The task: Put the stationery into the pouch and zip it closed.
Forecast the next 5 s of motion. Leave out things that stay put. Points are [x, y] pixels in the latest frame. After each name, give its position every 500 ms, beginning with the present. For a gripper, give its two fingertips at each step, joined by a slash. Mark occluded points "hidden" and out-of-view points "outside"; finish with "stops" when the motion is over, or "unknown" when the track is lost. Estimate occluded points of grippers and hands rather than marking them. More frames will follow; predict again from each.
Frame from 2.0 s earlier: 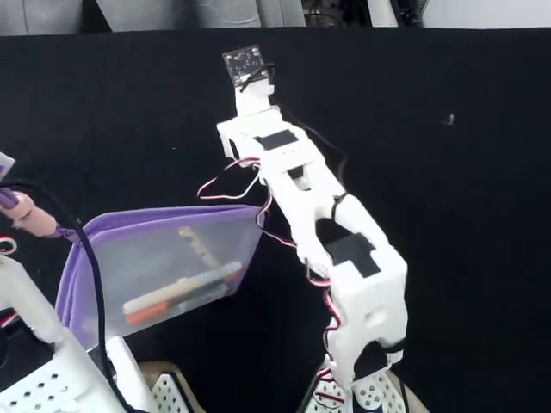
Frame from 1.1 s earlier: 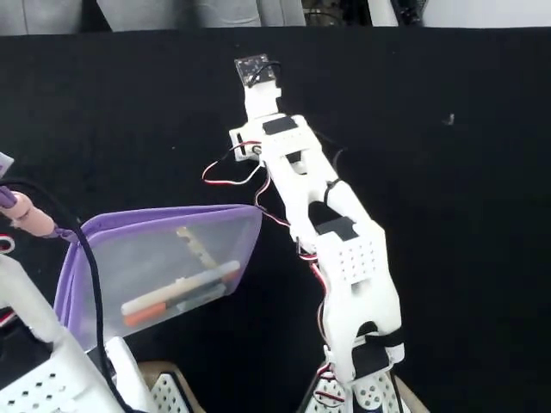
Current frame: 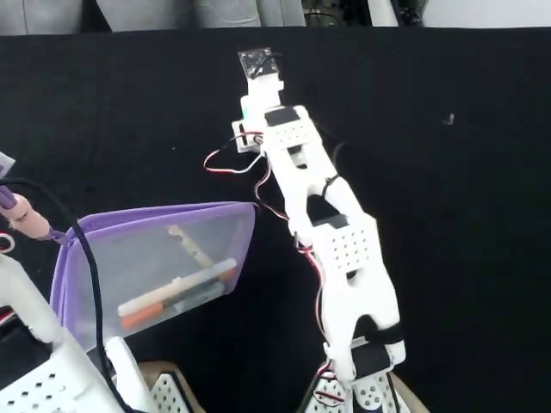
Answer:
purple mesh zipper pouch: [148, 269] [148, 269] [168, 296] [189, 305] [220, 299] [214, 263] [208, 227] [201, 201] [185, 217] [176, 218] [181, 228]
green and white glue stick: [250, 112] hidden hidden [298, 21] hidden hidden hidden [399, 1] [334, 6] [241, 49] [239, 73]
left gripper: outside outside outside [86, 33]/[98, 34] [258, 1]/[269, 3] [193, 1]/[206, 2] [128, 0]/[143, 1] [70, 6]/[87, 5] [41, 34]/[54, 31] [27, 64]/[41, 62] [73, 55]/[88, 56]
right gripper: [247, 123]/[263, 119] [248, 123]/[263, 119] [250, 112]/[265, 108] [294, 41]/[313, 38] [375, 13]/[400, 9] [381, 11]/[408, 6] [387, 10]/[416, 4] [379, 11]/[410, 3] [314, 25]/[351, 12] [230, 84]/[266, 67] [225, 117]/[263, 98]

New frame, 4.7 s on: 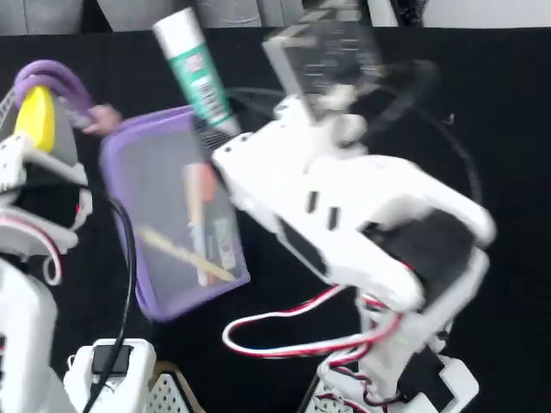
purple mesh zipper pouch: [175, 213] [185, 238] [195, 255] [204, 238] [212, 222] [205, 231] [196, 243] [195, 246] [194, 249] [191, 257] [191, 272]
green and white glue stick: [196, 76] [268, 72] [332, 67] [362, 57] [392, 47] [335, 84] [262, 130] [215, 167] [176, 200] [167, 223] [163, 257]
left gripper: [26, 76]/[41, 76] [105, 41]/[119, 43] [170, 14]/[182, 19] [178, 20]/[189, 25] [185, 26]/[196, 31] [142, 75]/[152, 81] [95, 126]/[105, 132] [84, 136]/[94, 142] [76, 144]/[86, 150] [74, 140]/[85, 146] [59, 126]/[70, 131]
right gripper: [191, 120]/[226, 102] [248, 114]/[289, 95] [297, 107]/[344, 88] [321, 97]/[367, 79] [345, 86]/[390, 71] [297, 120]/[338, 105] [237, 163]/[273, 148] [201, 198]/[230, 177] [170, 229]/[195, 203] [164, 251]/[185, 221] [161, 282]/[179, 250]

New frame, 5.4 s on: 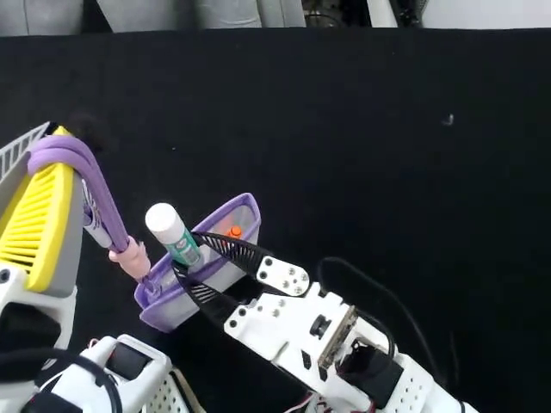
purple mesh zipper pouch: [198, 263] [200, 260] [202, 261] [205, 261] [209, 260] [206, 257] [189, 266] [185, 293] [185, 306] [185, 273] [195, 263]
green and white glue stick: [176, 237] [178, 222] [190, 219] [203, 217] [214, 214] [217, 208] [183, 188] hidden hidden hidden hidden
left gripper: [50, 122]/[61, 127] [49, 120]/[60, 126] [49, 119]/[60, 123] [48, 118]/[59, 123] [45, 119]/[57, 124] [44, 119]/[55, 125] [9, 162]/[15, 165] [0, 178]/[1, 182] [69, 121]/[78, 125] [153, 36]/[165, 41] [235, 37]/[245, 43]
right gripper: [173, 264]/[193, 233] [177, 256]/[200, 220] [180, 258]/[209, 212] [184, 258]/[220, 205] [189, 254]/[229, 201] [194, 250]/[233, 195] [201, 243]/[240, 187] [231, 222]/[280, 169] [254, 212]/[306, 163] [277, 214]/[337, 162] [281, 199]/[346, 140]

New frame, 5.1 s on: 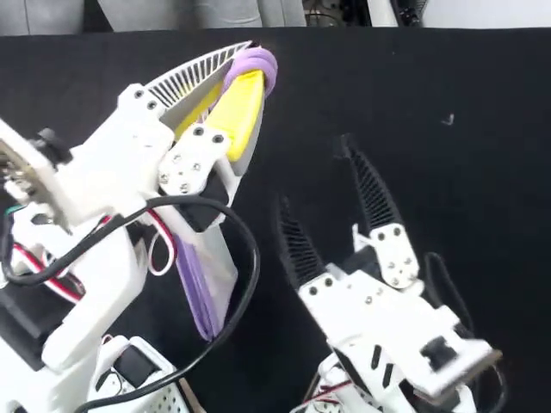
purple mesh zipper pouch: [198, 262] [213, 267] [221, 242] [230, 217] [294, 237] [300, 255] [305, 248] [308, 259] [307, 258] [306, 252] [306, 243]
left gripper: [251, 41]/[261, 48] [294, 67]/[302, 75] [339, 92]/[346, 101] [384, 116]/[390, 126] [382, 115]/[389, 125] [361, 84]/[368, 93] [382, 106]/[390, 116] [363, 90]/[371, 98] [364, 82]/[371, 90] [372, 79]/[378, 87] [377, 80]/[384, 88]
right gripper: [281, 194]/[346, 135] [308, 168]/[372, 121] [327, 168]/[386, 121] [345, 168]/[399, 120] [361, 163]/[394, 129] [364, 158]/[417, 128] [401, 120]/[456, 102] [421, 94]/[443, 90] [407, 98]/[423, 93] [387, 108]/[406, 98] [374, 110]/[395, 97]

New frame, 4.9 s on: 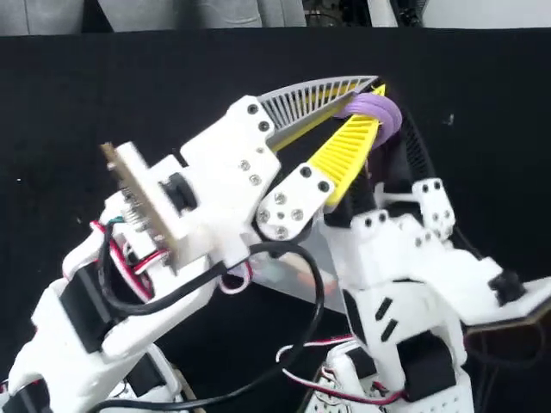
purple mesh zipper pouch: [306, 248] [310, 222] [308, 262] [307, 245] [306, 220] [303, 211] [308, 224] [308, 226] [306, 234] [308, 225] [300, 214]
left gripper: [378, 77]/[385, 85] [374, 93]/[381, 102] [364, 92]/[371, 101] [274, 135]/[317, 190] [112, 229]/[149, 271] [0, 225]/[18, 234] [0, 112]/[15, 105] outside outside outside outside
right gripper: [370, 116]/[392, 102] [387, 88]/[407, 77] [401, 125]/[422, 119] [388, 59]/[404, 55] [377, 13]/[395, 10] [370, 0]/[388, 0] [348, 5]/[365, 3] [306, 18]/[320, 13] [282, 30]/[294, 26] [253, 31]/[265, 26] [221, 49]/[233, 42]

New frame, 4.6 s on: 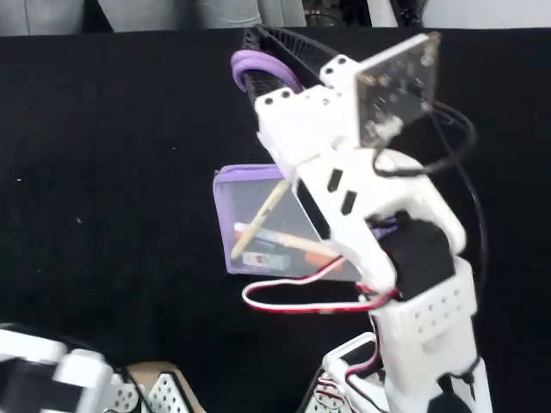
purple mesh zipper pouch: [308, 223] [298, 211] [288, 200] [278, 190] [258, 206] [204, 204] [185, 208] [177, 215] [174, 217] [175, 212] [168, 217]
green and white glue stick: hidden hidden hidden hidden hidden hidden hidden hidden [127, 196] [156, 200] [160, 214]
left gripper: outside outside outside outside outside outside outside outside [103, 169]/[128, 161] [138, 184]/[173, 176] [96, 194]/[136, 184]
right gripper: [247, 30]/[258, 26] [214, 54]/[226, 46] [181, 77]/[194, 67] [140, 113]/[151, 102] [92, 81]/[99, 70] [44, 45]/[54, 36] [76, 34]/[87, 25] [128, 29]/[140, 19] [164, 24]/[176, 13] [173, 19]/[186, 9] [176, 16]/[189, 7]

